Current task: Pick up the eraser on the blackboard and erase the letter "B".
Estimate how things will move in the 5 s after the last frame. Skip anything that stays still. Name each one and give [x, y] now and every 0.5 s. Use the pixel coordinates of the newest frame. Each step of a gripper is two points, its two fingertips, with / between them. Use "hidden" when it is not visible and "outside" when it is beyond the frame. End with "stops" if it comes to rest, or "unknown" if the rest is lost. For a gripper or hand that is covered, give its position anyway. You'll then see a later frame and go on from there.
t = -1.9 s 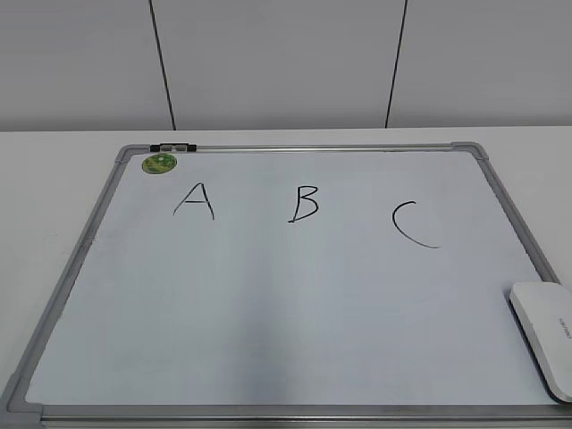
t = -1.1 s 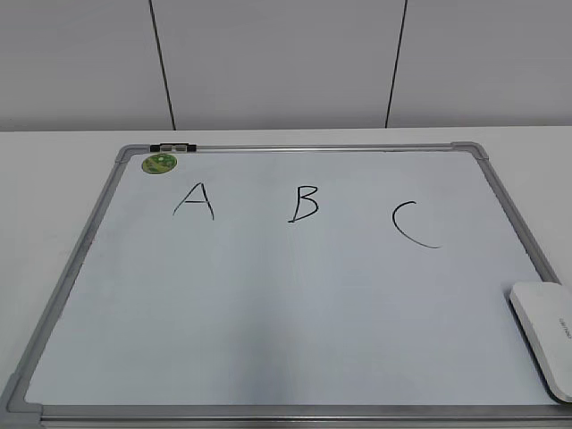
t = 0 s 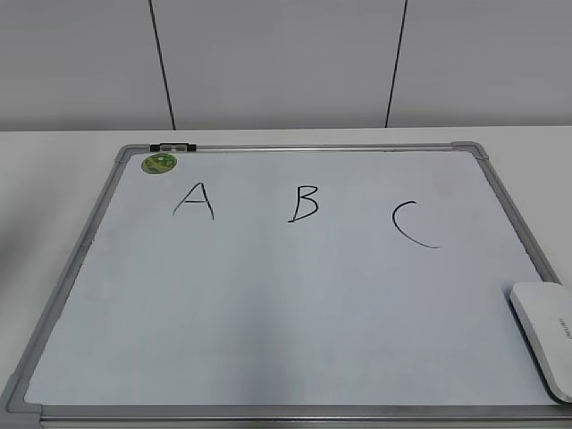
robot's left gripper: outside [35, 181]/[81, 180] [75, 195]/[108, 194] [87, 217]/[118, 217] [92, 217]/[120, 216] [94, 223]/[118, 220] [99, 227]/[117, 225] [109, 227]/[115, 226] [115, 228]/[117, 227] stops

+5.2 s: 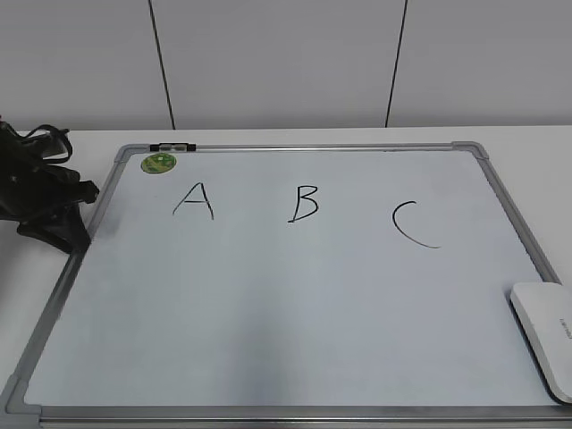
white board eraser: [559, 340] [559, 340] [559, 340] [559, 340] [559, 340] [559, 340] [559, 340] [560, 339] [538, 294] [489, 238] [391, 193]
robot's right gripper: outside outside outside outside outside [553, 330]/outside [535, 343]/outside [533, 343]/outside [534, 319]/outside [453, 234]/[496, 227] [364, 192]/[399, 184]

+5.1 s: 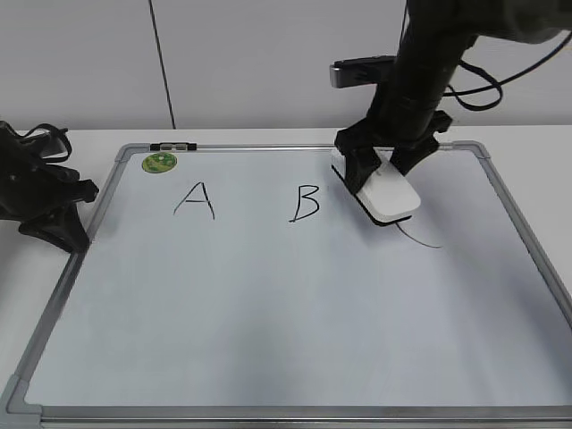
white board eraser: [375, 186] [342, 190] [335, 197] [333, 197] [292, 208] [290, 210] [304, 204] [333, 191] [349, 185] [356, 162] [379, 140]
robot's right gripper: [354, 190]/[388, 180] [320, 192]/[351, 181] [316, 198]/[345, 186] [313, 200]/[342, 188] [272, 215]/[300, 197] [270, 216]/[297, 197] [288, 208]/[316, 193] [321, 196]/[350, 183] [338, 191]/[367, 177] [340, 184]/[369, 172] [348, 127]/[381, 116]

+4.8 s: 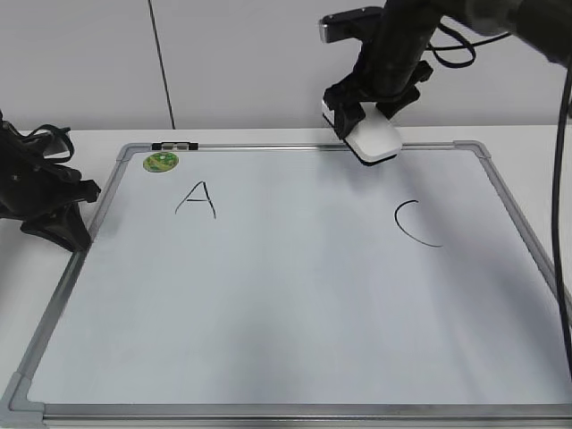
white board eraser: [362, 131] [408, 154] [501, 206] [522, 228] [514, 230] stops
robot's left gripper: [112, 230]/[114, 230] [112, 231]/[114, 230] [112, 231]/[114, 230] [112, 231]/[114, 231] [112, 231]/[114, 231] [112, 231]/[114, 231] [97, 226]/[121, 223] [59, 145]/[93, 142] [20, 53]/[63, 48] outside outside
robot's right gripper: [342, 140]/[373, 128] [384, 155]/[419, 142] [478, 204]/[521, 198] [507, 226]/[551, 226] [488, 229]/[529, 230] [482, 236]/[530, 237] [492, 197]/[540, 197] [530, 104]/outside outside outside outside

